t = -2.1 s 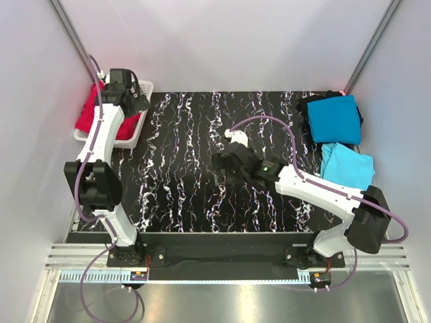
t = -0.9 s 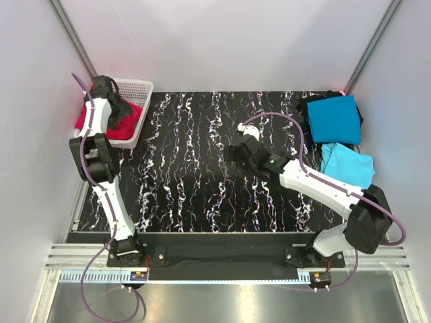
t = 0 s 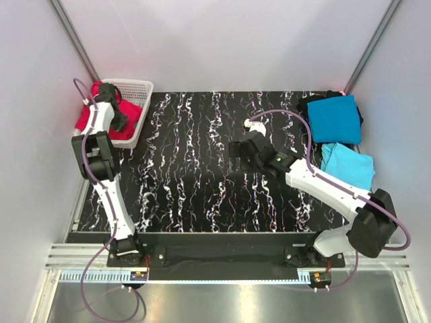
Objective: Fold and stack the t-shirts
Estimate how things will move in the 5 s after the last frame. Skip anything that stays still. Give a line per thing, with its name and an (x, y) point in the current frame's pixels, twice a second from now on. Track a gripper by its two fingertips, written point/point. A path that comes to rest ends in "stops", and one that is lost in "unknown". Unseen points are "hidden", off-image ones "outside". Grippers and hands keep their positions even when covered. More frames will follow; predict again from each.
red t-shirt: (108, 113) (117, 109) (154, 128) (209, 163) (256, 207) (256, 207) (256, 207) (256, 207) (254, 206) stops
left gripper: (125, 124)/(121, 129) (137, 100)/(133, 105) (165, 103)/(162, 108) (204, 125)/(202, 129) (211, 128)/(209, 157) (226, 156)/(223, 183) (248, 168)/(241, 188) (250, 189)/(227, 190) (249, 191)/(226, 191) (242, 186)/(220, 186) (246, 188)/(223, 188)
right gripper: (232, 171)/(232, 144) (234, 170)/(234, 144) (244, 163)/(246, 138) (258, 151)/(264, 128) (260, 155)/(265, 132) (266, 177)/(274, 157) (264, 184)/(284, 194) stops

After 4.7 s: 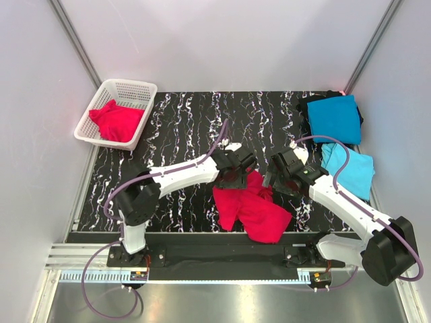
red t-shirt: (251, 205) (251, 205) (250, 205) (236, 198) (215, 195) (199, 197) (197, 198) (198, 198) (204, 198) (207, 189) (218, 184)
left gripper: (246, 188)/(222, 188) (246, 189)/(224, 189) (238, 189)/(228, 189) (217, 178)/(212, 180) (195, 176)/(190, 180) (180, 183)/(172, 188) (180, 189)/(165, 196) (185, 188)/(167, 195) (183, 184)/(164, 193) (192, 185)/(170, 193) (208, 184)/(186, 189)
right gripper: (265, 184)/(285, 194) (265, 184)/(285, 194) (265, 184)/(285, 194) (261, 186)/(280, 194) (247, 177)/(257, 193) (235, 172)/(236, 197) (228, 181)/(236, 197) (220, 183)/(235, 182) (224, 177)/(231, 175) (240, 141)/(243, 143) (260, 120)/(261, 125)

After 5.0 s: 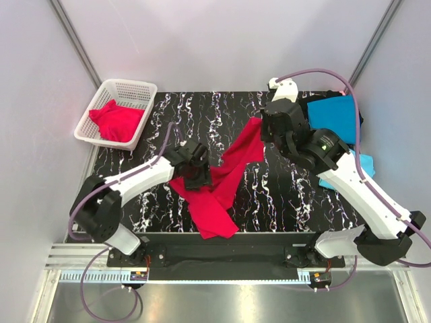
red t-shirt: (219, 184) (239, 182) (261, 184) (270, 174) (278, 164) (282, 169) (284, 173) (284, 171) (284, 171) (274, 171) (250, 172)
left gripper: (209, 184)/(188, 188) (217, 180)/(207, 182) (236, 174)/(235, 198) (255, 178)/(253, 201) (274, 183)/(271, 203) (277, 185)/(274, 205) (283, 172)/(284, 196) (285, 190)/(273, 200) (279, 203)/(266, 203) (253, 196)/(247, 197) (214, 182)/(208, 186)
right gripper: (261, 120)/(263, 124) (279, 116)/(281, 121) (287, 121)/(289, 126) (286, 111)/(288, 116) (285, 101)/(288, 105) (295, 128)/(299, 131) (297, 141)/(301, 143) (297, 136)/(301, 137) (298, 135)/(302, 137) (299, 137)/(303, 138) (297, 143)/(301, 145)

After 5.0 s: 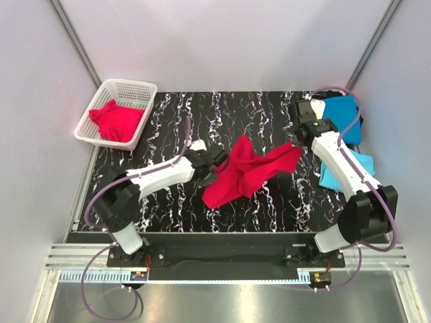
red t-shirt: (248, 172) (230, 174) (232, 172) (236, 173) (238, 174) (238, 174) (238, 174) (238, 174) (215, 177) stops
left gripper: (211, 181)/(205, 185) (187, 169)/(181, 174) (181, 170)/(166, 185) (191, 169)/(173, 184) (203, 171)/(181, 186) (218, 181)/(192, 190) (207, 185)/(195, 188) (193, 178)/(187, 180) (160, 169)/(154, 172) (173, 164)/(156, 175) (186, 162)/(161, 175)
right gripper: (296, 144)/(301, 146) (302, 163)/(306, 165) (305, 165)/(311, 168) (298, 159)/(312, 165) (285, 151)/(304, 157) (276, 150)/(295, 154) (275, 152)/(294, 156) (275, 155)/(294, 158) (276, 160)/(294, 163) (266, 167)/(284, 168) (256, 173)/(274, 168)

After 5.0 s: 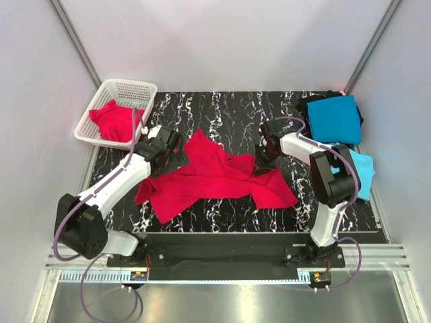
red t-shirt: (213, 178) (217, 178) (240, 182) (250, 184) (249, 183) (246, 182) (244, 180) (258, 171) (267, 165) stops
left gripper: (187, 162)/(162, 175) (188, 162)/(162, 175) (185, 162)/(162, 175) (194, 156)/(170, 166) (201, 152)/(177, 159) (201, 154)/(179, 159) (201, 155)/(180, 159) (201, 165)/(176, 170) (204, 173)/(177, 180) (211, 169)/(189, 174) (207, 165)/(191, 170)
right gripper: (255, 174)/(273, 168) (274, 174)/(280, 173) (293, 158)/(305, 160) (287, 149)/(304, 152) (271, 149)/(287, 150) (260, 153)/(273, 152) (249, 157)/(258, 153) (263, 148)/(270, 145) (270, 142)/(278, 140) (269, 136)/(284, 135) (269, 147)/(290, 148)

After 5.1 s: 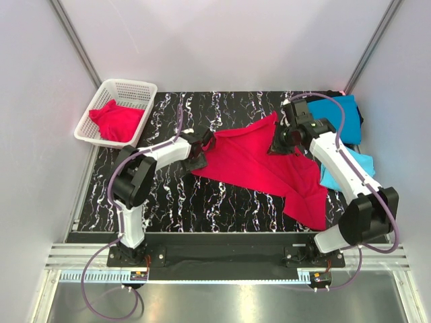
red t-shirt: (269, 166) (267, 167) (250, 170) (237, 172) (227, 172) (224, 173) (224, 174) (225, 174) (225, 173) (221, 165) (218, 149)
left gripper: (205, 165)/(191, 170) (200, 165)/(194, 168) (183, 166)/(177, 169) (170, 168)/(165, 170) (160, 168)/(155, 171) (157, 168)/(151, 171) (156, 168)/(151, 172) (158, 168)/(152, 172) stops
right gripper: (269, 152)/(291, 153) (282, 186)/(301, 186) (282, 196)/(301, 196) (276, 213)/(294, 215) (272, 211)/(291, 213) (264, 216)/(284, 218) (260, 220)/(280, 222) (241, 197)/(261, 198) (236, 201)/(256, 202) (240, 180)/(252, 181) (244, 158)/(255, 159)

